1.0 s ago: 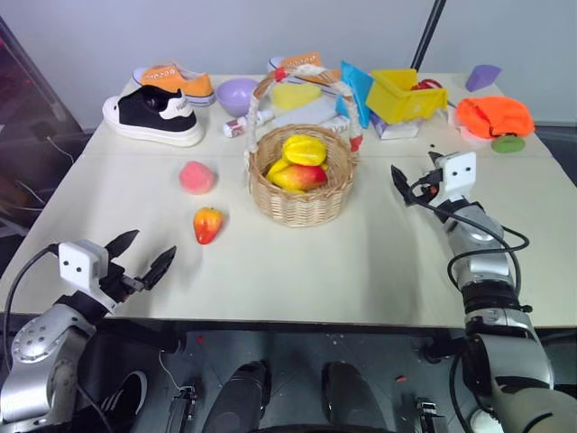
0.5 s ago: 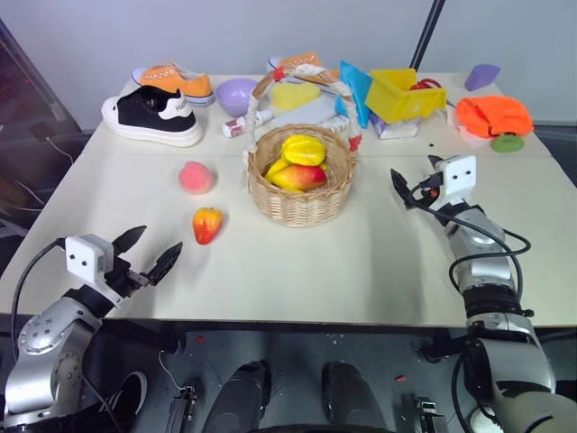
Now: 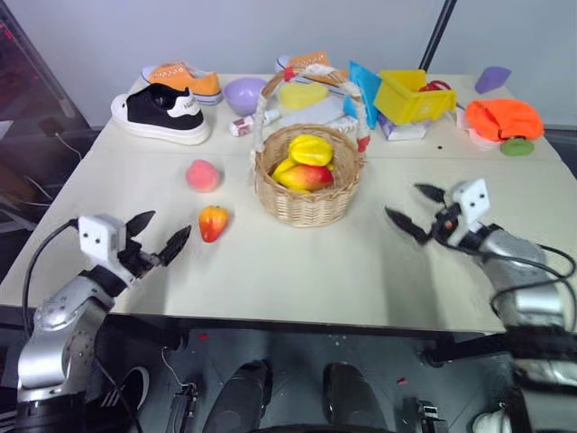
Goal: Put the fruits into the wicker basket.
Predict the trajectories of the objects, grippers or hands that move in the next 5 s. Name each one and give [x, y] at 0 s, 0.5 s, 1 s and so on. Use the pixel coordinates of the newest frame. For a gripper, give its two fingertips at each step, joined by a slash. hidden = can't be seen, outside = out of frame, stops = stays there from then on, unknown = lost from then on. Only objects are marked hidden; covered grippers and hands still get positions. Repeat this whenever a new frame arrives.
small red-orange fruit: [208, 225] [208, 225] [209, 222] [211, 217] [260, 162] [304, 177] [324, 189] stops
pink peach: [197, 177] [197, 177] [197, 177] [197, 177] hidden [197, 177] [197, 177] [197, 177] [197, 177] [194, 165] [239, 134]
left gripper: [155, 211]/[191, 225] [187, 205]/[222, 219] [194, 205]/[227, 218] [198, 204]/[227, 214] [243, 140]/[277, 151] [237, 138]/[275, 148] [148, 160]/[187, 162] [173, 152]/[207, 154] [183, 168]/[217, 172] [180, 163]/[211, 169] [227, 132]/[261, 145]
right gripper: [384, 207]/[414, 184] [340, 243]/[353, 201] [330, 247]/[341, 202] [330, 242]/[342, 198] [336, 204]/[359, 165] [333, 200]/[358, 161] [310, 224]/[329, 179] [307, 220]/[326, 176] [305, 219]/[325, 174] [306, 218]/[326, 175] [340, 197]/[367, 160]

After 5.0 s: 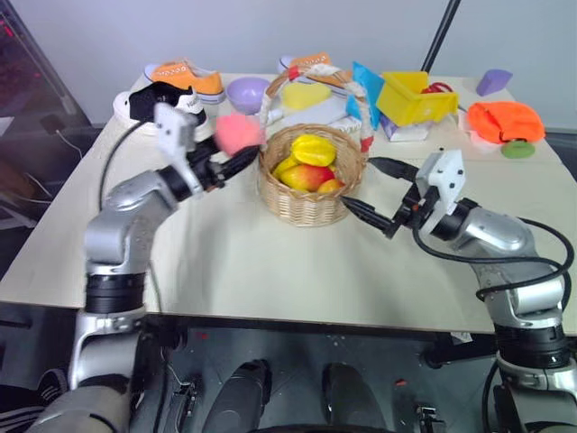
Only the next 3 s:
small red-orange fruit: [324, 189] [324, 189] [324, 189] [324, 189] [337, 178] [472, 194] [479, 202]
pink peach: [239, 134] [288, 171] [277, 172] [277, 172] [305, 147] [444, 152] [462, 158]
wicker basket: [304, 158] [304, 158] [304, 158] [304, 158] [336, 138] [480, 155] [492, 165]
yellow starfruit: [306, 150] [306, 150] [306, 150] [306, 150] [342, 135] [493, 157] [510, 170]
red-yellow mango: [300, 178] [302, 176] [302, 176] [302, 176] [331, 161] [469, 175] [482, 184]
yellow banana: [285, 175] [285, 175] [285, 175] [285, 175] [316, 160] [460, 171] [472, 180]
left gripper: [227, 132]/[261, 145] [285, 131]/[318, 146] [199, 167]/[230, 197] [173, 199]/[206, 228] [188, 185]/[219, 216] [253, 178]/[270, 218] [266, 186]/[279, 228]
right gripper: [340, 197]/[367, 160] [334, 190]/[362, 155] [332, 152]/[369, 132] [343, 135]/[362, 132] [385, 125]/[401, 124] [536, 155]/[551, 158] [544, 155]/[566, 164]

